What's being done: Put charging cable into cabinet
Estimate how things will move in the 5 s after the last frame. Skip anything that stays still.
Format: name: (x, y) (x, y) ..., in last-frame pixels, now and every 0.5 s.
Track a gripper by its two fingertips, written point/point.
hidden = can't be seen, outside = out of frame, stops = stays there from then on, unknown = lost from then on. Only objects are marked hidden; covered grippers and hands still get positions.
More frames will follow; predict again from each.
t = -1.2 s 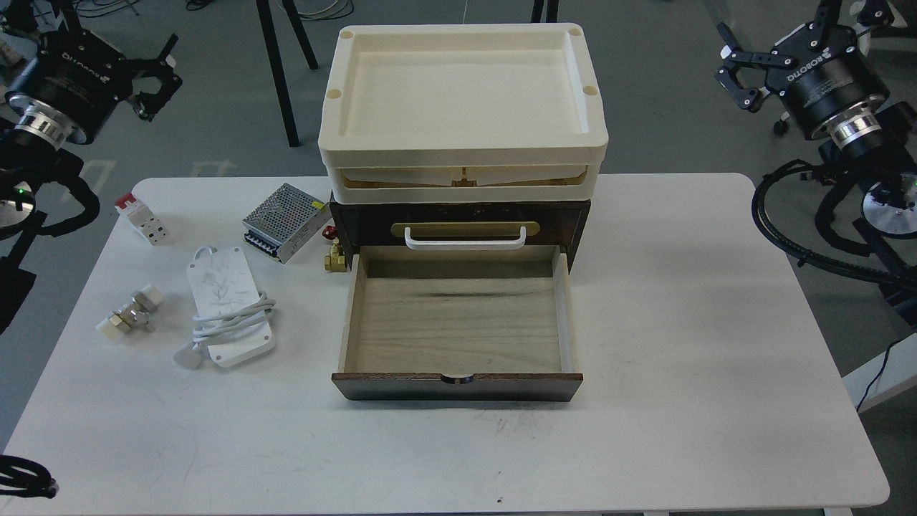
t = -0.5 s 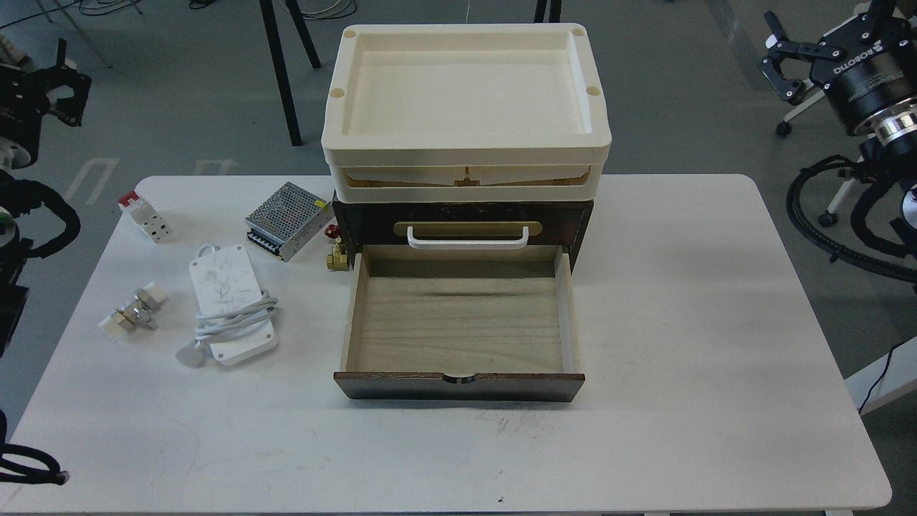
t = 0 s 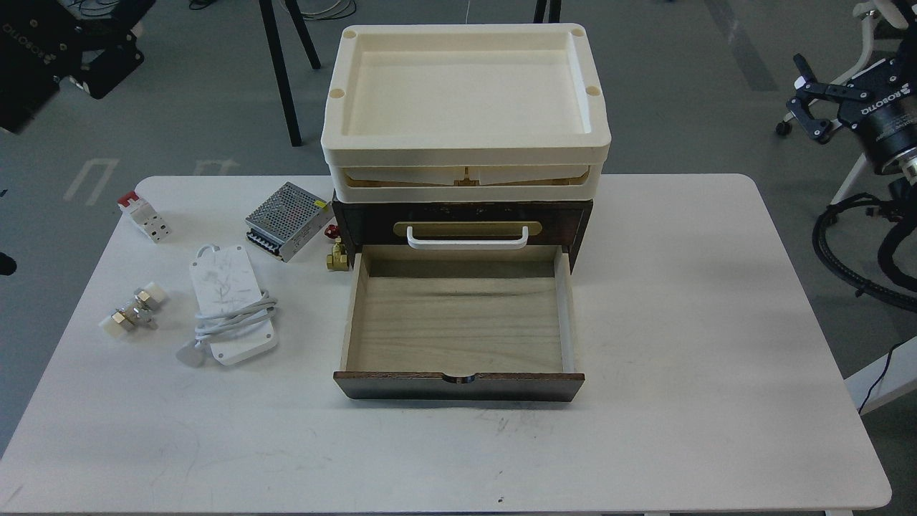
white power strip with coiled cable: (229, 307) (229, 307) (229, 307) (229, 307) (229, 307) (228, 306) (216, 301) (213, 283) (270, 278) (327, 294) (383, 309)
robot's left gripper: outside (258, 268)/(215, 238) (230, 324)/(186, 298) (248, 322)/(206, 296) (254, 317)/(222, 297) (249, 309)/(234, 299) (242, 303)/(242, 303) (204, 263)/(204, 263) (273, 260)/(273, 260) (371, 285)/(371, 285) (401, 300)/(401, 300)
robot's right gripper: outside/(805, 56) (901, 24)/(813, 78) (898, 29)/(811, 83) (896, 37)/(810, 90) (898, 45)/(813, 97) (901, 50)/(815, 102) (904, 55)/(818, 106) (904, 57)/(819, 107) (907, 61)/(822, 110) (913, 72)/(829, 120) outside/(835, 122)

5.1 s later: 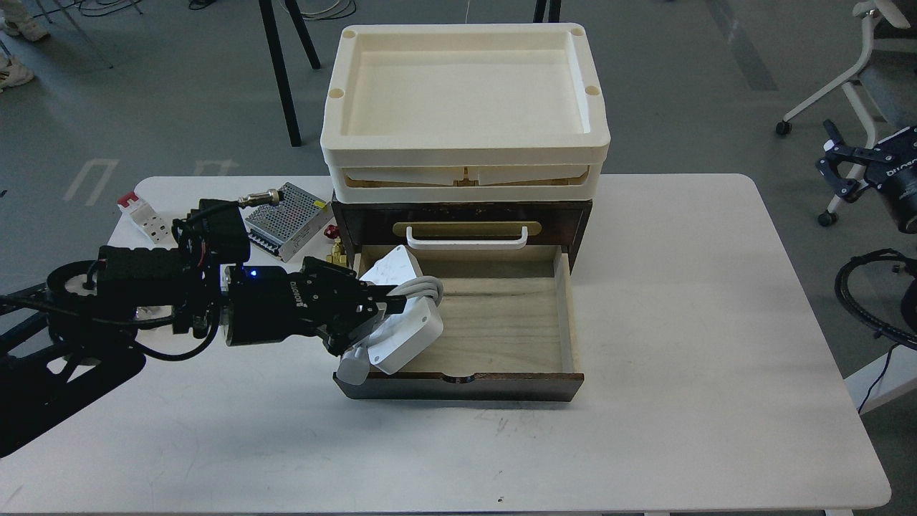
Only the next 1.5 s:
white power strip with coiled cable: (394, 312) (400, 303) (411, 302) (414, 301)
robot's left gripper: (399, 293)/(399, 293) (417, 293)/(417, 293) (425, 289)/(425, 289) (416, 272)/(412, 268)

